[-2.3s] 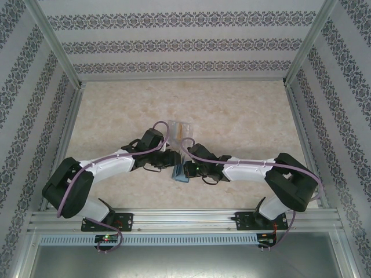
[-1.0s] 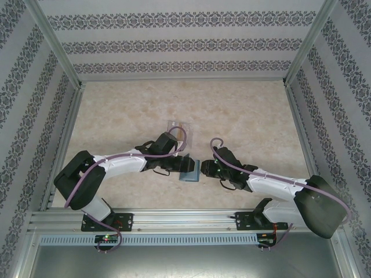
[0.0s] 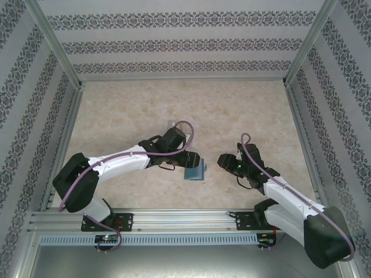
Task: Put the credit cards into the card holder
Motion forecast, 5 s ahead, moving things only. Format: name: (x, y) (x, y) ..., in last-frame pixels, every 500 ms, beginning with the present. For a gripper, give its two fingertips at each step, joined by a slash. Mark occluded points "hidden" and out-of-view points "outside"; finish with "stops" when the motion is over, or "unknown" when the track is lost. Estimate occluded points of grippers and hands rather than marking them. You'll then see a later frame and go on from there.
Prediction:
robot's left gripper: (186, 160)/(198, 162) (194, 165)/(200, 166) (201, 165)/(207, 166) (201, 165)/(210, 166) (206, 163)/(209, 164) (202, 165)/(209, 166) (200, 165)/(208, 166) (204, 166)/(205, 166) stops
robot's right gripper: (219, 160)/(225, 163) (217, 161)/(222, 165) (218, 159)/(223, 163) (218, 160)/(223, 164) (217, 160)/(223, 164) (217, 161)/(222, 165) (217, 161)/(222, 165) (217, 161)/(222, 165) (208, 156)/(213, 160) (202, 154)/(205, 158) (198, 157)/(200, 160)

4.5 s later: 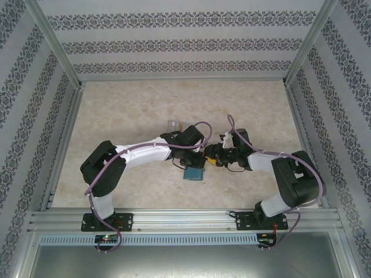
robot's left gripper: (202, 166)/(203, 166) (202, 166)/(203, 166) (196, 166)/(196, 166) stops
robot's right gripper: (202, 154)/(205, 158) (198, 157)/(200, 160) (199, 160)/(199, 160) stops

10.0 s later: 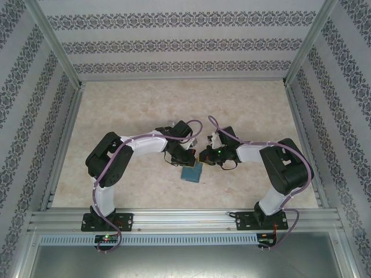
robot's left gripper: (193, 166)/(193, 166) (192, 166)/(193, 166) (193, 166)/(193, 166) (193, 166)/(194, 166) (187, 164)/(194, 164) (180, 157)/(189, 157) (167, 166)/(171, 166) (174, 166)/(177, 165) (177, 167)/(179, 167) (179, 168)/(181, 167) (180, 168)/(181, 167)
robot's right gripper: (198, 160)/(198, 160) (200, 158)/(201, 158) (198, 164)/(199, 164) (196, 168)/(196, 168) (195, 168)/(195, 168) (195, 167)/(195, 167) (189, 162)/(195, 163) (186, 164)/(194, 165) (189, 166)/(194, 166) (191, 164)/(196, 164) (193, 166)/(197, 165)

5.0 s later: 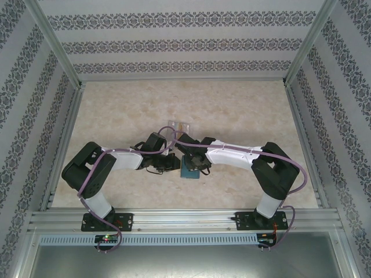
robot's left gripper: (180, 168)/(181, 167) (180, 168)/(181, 167) (180, 168)/(181, 168) (180, 168)/(181, 168) (180, 168)/(181, 168) (180, 168)/(181, 168) (180, 168)/(181, 168) (180, 168)/(181, 168) (172, 157)/(177, 156) (127, 137)/(148, 135) (113, 142)/(134, 145)
robot's right gripper: (193, 166)/(197, 165) (195, 163)/(195, 163) (191, 165)/(191, 165) (192, 164)/(192, 164) (192, 165)/(192, 165) (192, 165)/(192, 165) (190, 166)/(190, 166) (190, 166)/(190, 166) (192, 151)/(199, 150) (235, 130)/(260, 130) (253, 140)/(274, 145)

